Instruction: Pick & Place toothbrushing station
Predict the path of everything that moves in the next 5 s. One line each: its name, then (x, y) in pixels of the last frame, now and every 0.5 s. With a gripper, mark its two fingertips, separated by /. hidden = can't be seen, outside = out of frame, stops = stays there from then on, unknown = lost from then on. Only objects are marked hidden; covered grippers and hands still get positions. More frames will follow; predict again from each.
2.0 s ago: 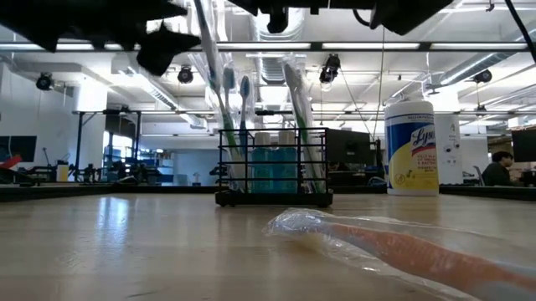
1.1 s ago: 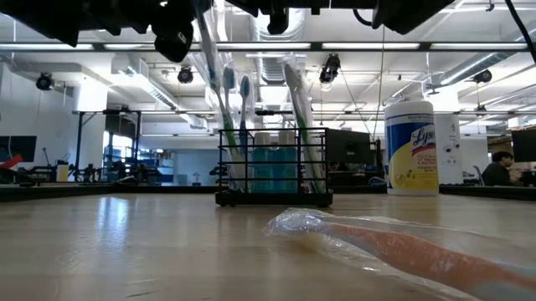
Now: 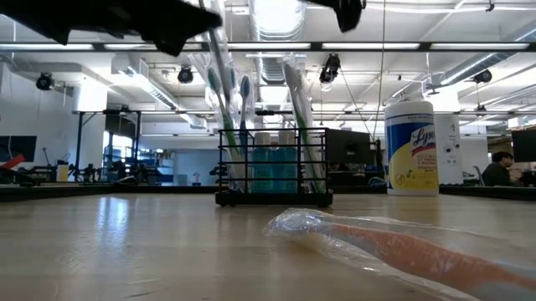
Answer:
wrapped blue and gray toothbrush: (213, 35) (232, 69) (233, 67) (222, 37) (213, 43) (217, 58) (221, 58) (217, 72) (216, 89) (226, 113) (230, 126)
robot's left gripper: (220, 17)/(218, 15) (241, 66)/(241, 65) (245, 80)/(245, 79) (233, 43)/(232, 42) outside (232, 58)/(230, 57) (232, 48)/(232, 47) (230, 59)/(229, 59) (224, 77)/(223, 77) (242, 112)/(242, 112) (248, 113)/(244, 110)
robot's right gripper: outside (276, 6)/(278, 10) stops

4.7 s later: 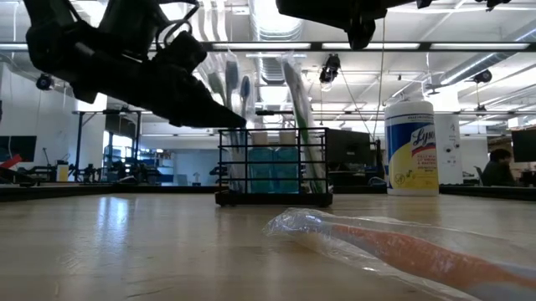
wrapped orange toothbrush: (414, 254) (414, 254) (414, 254) (414, 254) (414, 254) (414, 254) (414, 254) (416, 254) (404, 237) (392, 12) (351, 18)
robot's left gripper: (246, 125)/(246, 124) (245, 94)/(239, 87) outside (115, 20)/(113, 19) (104, 27)/(103, 26) (104, 37)/(101, 34) (104, 39)/(101, 36) (103, 45)/(100, 42) stops
robot's right gripper: (276, 4)/(278, 7) (277, 5)/(278, 8) (277, 6)/(278, 10) (276, 6)/(277, 11) (292, 17)/(292, 18) (284, 49)/(284, 50) (305, 162)/(323, 165) (314, 242)/(358, 235) (350, 267)/(352, 265) outside outside

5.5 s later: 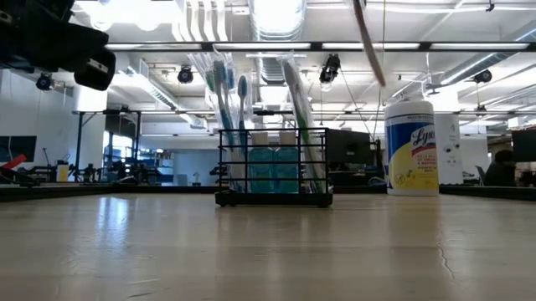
wrapped orange toothbrush: (360, 15) hidden hidden (327, 46) (316, 88) (312, 119) (311, 128) stops
robot's left gripper: (105, 51)/(101, 48) (105, 48)/(101, 46) (103, 48)/(100, 46) (104, 48)/(100, 46) (105, 49)/(101, 47) (105, 49)/(101, 46) (105, 49)/(101, 47) (109, 43)/(105, 41) (136, 20)/(135, 20) (137, 26)/(137, 26) (130, 33)/(130, 33)
robot's right gripper: outside outside outside (325, 12)/(325, 13) (312, 46)/(313, 46) (302, 97)/(303, 97) (301, 89)/(304, 91) (305, 52)/(310, 60) outside (372, 14)/(372, 14) (405, 37)/(405, 37)

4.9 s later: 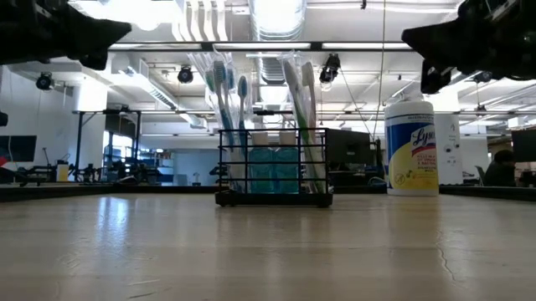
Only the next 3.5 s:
robot's left gripper: (134, 38)/(134, 38) (136, 68)/(136, 68) (133, 75)/(133, 75) (133, 83)/(133, 82) stops
robot's right gripper: (401, 33)/(401, 33) (421, 41)/(421, 41) (424, 56)/(423, 56) stops

